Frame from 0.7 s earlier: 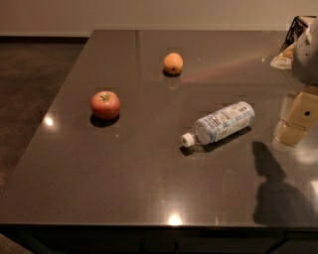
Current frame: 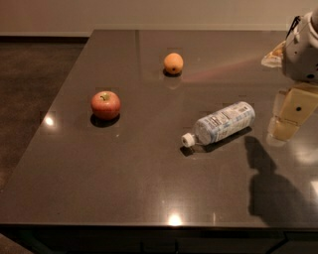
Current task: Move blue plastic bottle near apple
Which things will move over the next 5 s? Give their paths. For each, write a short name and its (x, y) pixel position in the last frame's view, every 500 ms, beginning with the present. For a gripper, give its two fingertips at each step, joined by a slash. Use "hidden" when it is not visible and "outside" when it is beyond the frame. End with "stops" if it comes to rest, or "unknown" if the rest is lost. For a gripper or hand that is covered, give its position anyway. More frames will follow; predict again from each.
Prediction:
blue plastic bottle: (221, 124) (221, 124) (221, 124) (221, 124) (221, 124) (214, 122) (207, 120) (180, 116) (160, 114) (147, 115) (141, 116)
robot gripper: (274, 143)/(263, 63) (256, 136)/(239, 64) (248, 138)/(223, 73) (245, 143)/(213, 86) (240, 144)/(211, 99) (229, 137)/(208, 101) (218, 130)/(204, 103) (194, 126)/(178, 97) (175, 123)/(158, 96) (160, 124)/(145, 98) (154, 125)/(138, 99)

